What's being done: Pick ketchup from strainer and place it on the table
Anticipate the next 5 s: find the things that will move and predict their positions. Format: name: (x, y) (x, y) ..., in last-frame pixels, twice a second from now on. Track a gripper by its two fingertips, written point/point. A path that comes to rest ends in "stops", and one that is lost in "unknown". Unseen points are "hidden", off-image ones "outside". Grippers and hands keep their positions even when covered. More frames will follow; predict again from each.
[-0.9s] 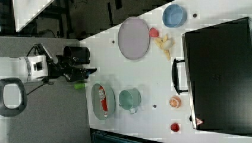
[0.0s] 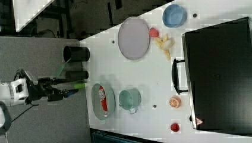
red ketchup bottle: (103, 100) (103, 100) (103, 100) (103, 100) (102, 101) (99, 102) (97, 103) (84, 101) (84, 96) (111, 88) (137, 79)
black robot gripper: (78, 90)/(73, 80) (76, 100)/(71, 97) (82, 97)/(77, 98) (95, 94)/(91, 94) (104, 93)/(101, 92) (103, 96)/(99, 95) (101, 98)/(97, 97) (89, 94)/(85, 93) (90, 89)/(86, 88) (117, 82)/(114, 80) (145, 75)/(141, 73)

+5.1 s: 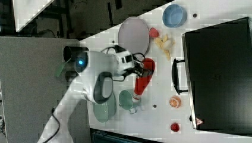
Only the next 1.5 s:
red ketchup bottle: (144, 77) (145, 84) (144, 82) (142, 81)
black robot gripper: (152, 73)/(148, 71) (146, 78)/(141, 74) (132, 74)/(123, 67) (117, 69)/(106, 59)

